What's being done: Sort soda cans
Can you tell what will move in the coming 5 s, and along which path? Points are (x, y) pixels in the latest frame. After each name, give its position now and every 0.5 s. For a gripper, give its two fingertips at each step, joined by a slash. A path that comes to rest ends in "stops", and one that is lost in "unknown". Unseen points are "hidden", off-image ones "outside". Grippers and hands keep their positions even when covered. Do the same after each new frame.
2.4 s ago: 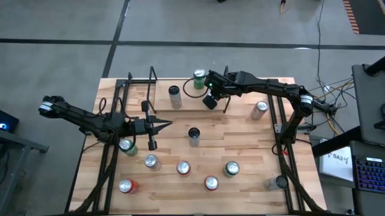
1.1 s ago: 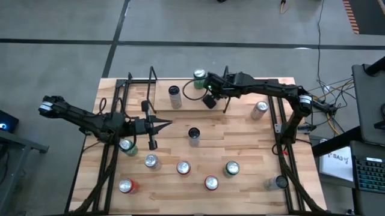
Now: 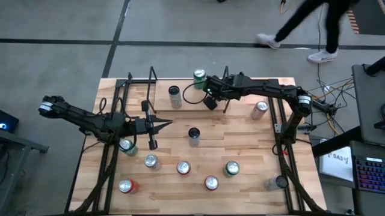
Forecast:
silver Diet Coke can: hidden (215, 103) (215, 104) (215, 104) (215, 104) (213, 119) (210, 144) (206, 168) (205, 173) stops
robot's left gripper: (173, 121)/(173, 121) (173, 121)/(173, 121) (173, 121)/(173, 121) (173, 121)/(173, 121) (173, 121)/(173, 121) (173, 121)/(173, 121) (173, 121)/(173, 121) (172, 119)/(172, 119) (173, 121)/(173, 121) (175, 138)/(175, 138) (192, 163)/(192, 163)
robot's right gripper: (217, 93)/(217, 93) (216, 97)/(217, 97) (213, 97)/(213, 97) (213, 96)/(213, 96) (214, 95)/(214, 95) (213, 92)/(213, 92) (213, 92)/(213, 92) (210, 119)/(210, 119) (212, 147)/(212, 147) (217, 162)/(217, 162) (218, 164)/(218, 163)

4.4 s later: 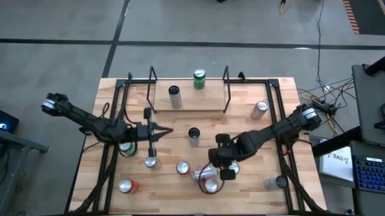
robot's left gripper: (174, 132)/(174, 132) (188, 160)/(188, 160) (195, 172)/(195, 172) (191, 179)/(191, 179) (189, 178)/(189, 178) (187, 177)/(187, 177) stops
robot's right gripper: (217, 160)/(217, 160) (218, 164)/(218, 163) (217, 163)/(216, 163) (215, 167)/(215, 167) (217, 172)/(215, 165) (219, 178)/(213, 165) (216, 179)/(211, 165) (215, 174)/(212, 160) (217, 175)/(213, 161) (214, 177)/(209, 162) (213, 176)/(208, 162)

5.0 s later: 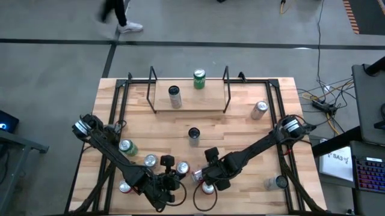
silver Diet Coke can: (203, 174) (202, 170) (201, 167) (199, 163) (198, 159) (198, 158) (200, 154) (199, 139) (202, 126) (207, 115) (206, 112)
robot's left gripper: (185, 175)/(185, 175) (184, 172)/(184, 172) (181, 166)/(181, 166) (181, 165)/(181, 165) (180, 165)/(180, 165) (180, 165)/(180, 165) (181, 162)/(181, 162) (183, 158)/(183, 158) (186, 141)/(186, 141) (188, 117)/(189, 120) (195, 106)/(203, 124)
robot's right gripper: (213, 176)/(208, 162) (211, 170)/(208, 162) (211, 166)/(209, 158) (210, 165)/(207, 157) (206, 166)/(201, 152) (206, 163)/(202, 151) (208, 157)/(205, 146) (203, 147)/(202, 134) (205, 130)/(208, 116) (205, 119)/(212, 107) (202, 119)/(209, 107)

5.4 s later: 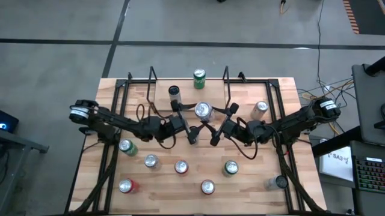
silver Diet Coke can: (205, 112) (201, 118) (197, 124) (195, 128) (197, 129) (197, 126) (202, 113) (206, 100) (208, 95) (209, 97) (213, 98)
robot's left gripper: (200, 104)/(208, 120) (204, 106)/(211, 119) (199, 109)/(204, 123) (197, 122)/(196, 137) (198, 121)/(198, 136) (198, 119)/(198, 137) (191, 106)/(195, 125) (175, 103)/(180, 123) (162, 101)/(168, 120) stops
robot's right gripper: (202, 119)/(209, 107) (202, 120)/(209, 107) (206, 125)/(213, 109) (207, 137)/(209, 118) (196, 140)/(197, 120) (191, 134)/(193, 119) (199, 114)/(204, 101) (202, 93)/(211, 86) (202, 93)/(212, 89) (202, 93)/(213, 90) (208, 94)/(219, 92)

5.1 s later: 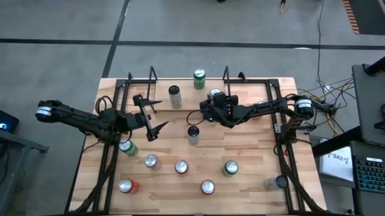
robot's right gripper: (209, 94)/(220, 92) (210, 94)/(220, 92) (210, 94)/(221, 92) (209, 95)/(220, 93) (209, 96)/(219, 93) (208, 96)/(219, 93) (204, 96)/(215, 92) (204, 96)/(215, 92) (203, 96)/(215, 92) (201, 91)/(214, 86) (199, 87)/(210, 80)

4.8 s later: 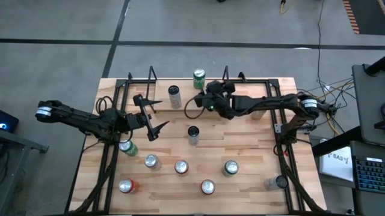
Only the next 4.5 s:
robot's right gripper: (202, 86)/(214, 81) (195, 95)/(204, 88) (212, 94)/(212, 94) (216, 96)/(216, 96) (214, 98)/(214, 98) (209, 96)/(209, 96) (210, 89)/(210, 89) (211, 90)/(211, 90) (215, 93)/(215, 93) (214, 97)/(214, 97)

